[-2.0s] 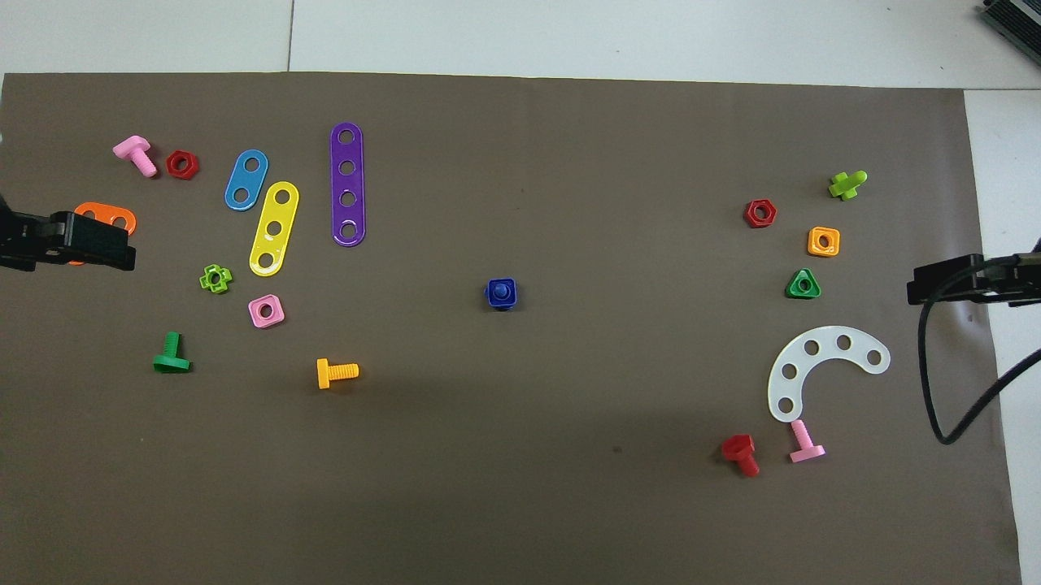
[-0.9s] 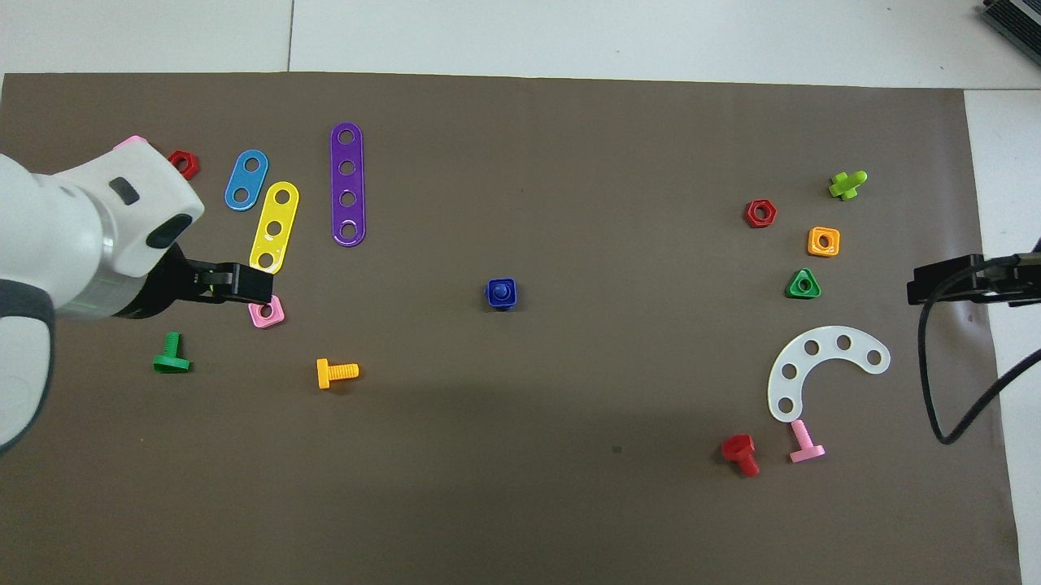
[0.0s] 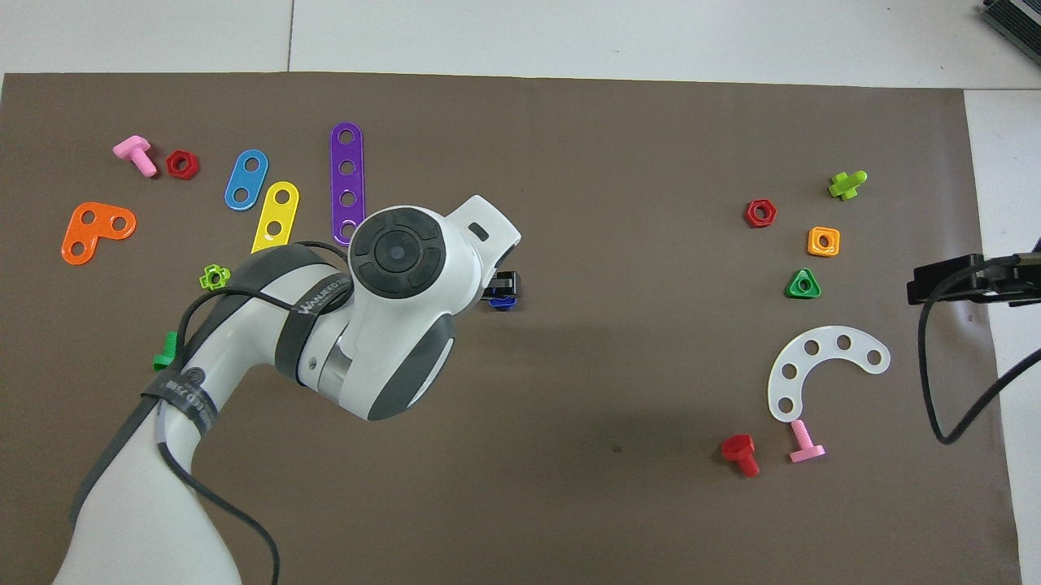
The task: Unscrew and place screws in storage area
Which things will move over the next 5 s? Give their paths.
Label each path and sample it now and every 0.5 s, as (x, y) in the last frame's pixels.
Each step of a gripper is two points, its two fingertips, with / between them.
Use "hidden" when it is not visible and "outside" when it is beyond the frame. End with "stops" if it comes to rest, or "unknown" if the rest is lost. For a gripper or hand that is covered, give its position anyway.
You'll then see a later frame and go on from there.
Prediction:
robot's left gripper: (498, 286)/(438, 288) (516, 270)/(462, 275) (515, 268)/(465, 273) (517, 273)/(469, 276) (520, 279)/(475, 282) stops

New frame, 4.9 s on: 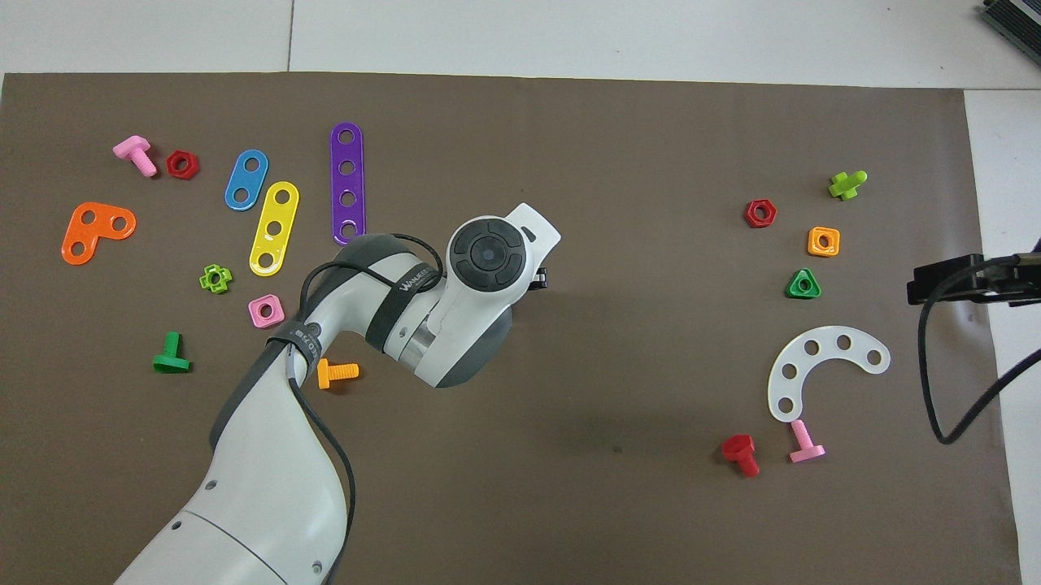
blue square nut: hidden hidden hidden hidden hidden hidden hidden hidden (439, 253) (344, 255) (340, 276)
robot's left gripper: (512, 281)/(482, 283) (513, 281)/(481, 283) (516, 281)/(479, 283) (515, 284)/(479, 286) (512, 284)/(483, 286) (511, 283)/(483, 285) (509, 282)/(480, 283) (511, 273)/(482, 274) (449, 243)/(417, 244) (353, 253)/(324, 249) (353, 277)/(296, 268)
robot's right gripper: (1012, 294)/(917, 293) (1012, 294)/(917, 293) (1012, 294)/(917, 293) (1012, 294)/(917, 293) (1012, 294)/(917, 293) (1012, 294)/(917, 293) (1012, 294)/(917, 293) (1012, 294)/(917, 293) (1012, 294)/(917, 293) (1009, 290)/(915, 288) (902, 274)/(813, 272)

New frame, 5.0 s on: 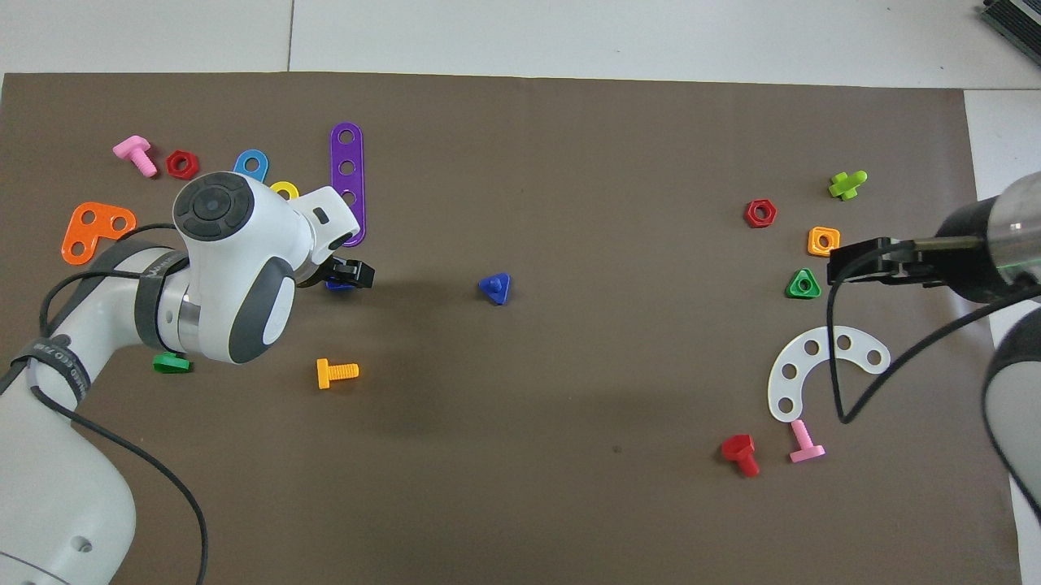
blue triangular-head screw: (494, 289) (494, 289) (494, 289) hidden hidden hidden hidden hidden (742, 238) (758, 271) (757, 270)
robot's left gripper: (357, 278)/(301, 269) (235, 227)/(161, 225) (52, 240)/outside (60, 248)/outside (107, 278)/(19, 285) (117, 291)/(30, 295) (119, 294)/(32, 298) (109, 294)/(21, 299) stops
robot's right gripper: (925, 276)/(836, 274) (691, 268)/(616, 264) (545, 280)/(485, 274) (519, 280)/(483, 277) (514, 283)/(492, 281) (513, 285)/(493, 284) (507, 278)/(495, 277) (638, 202)/(625, 201) (753, 232)/(740, 232) (767, 268)/(755, 269) (784, 266)/(742, 266)

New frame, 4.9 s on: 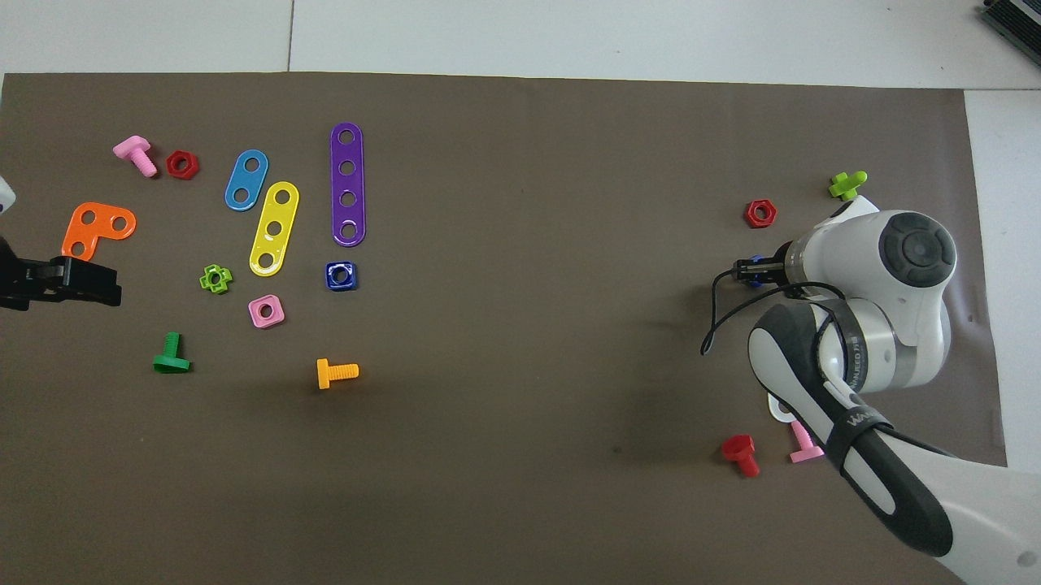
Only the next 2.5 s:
robot's right gripper: (777, 271)/(746, 272) (838, 229)/(770, 225) (975, 257)/(889, 244) outside/(951, 263) (1031, 277)/(935, 269) (1028, 277)/(933, 269)

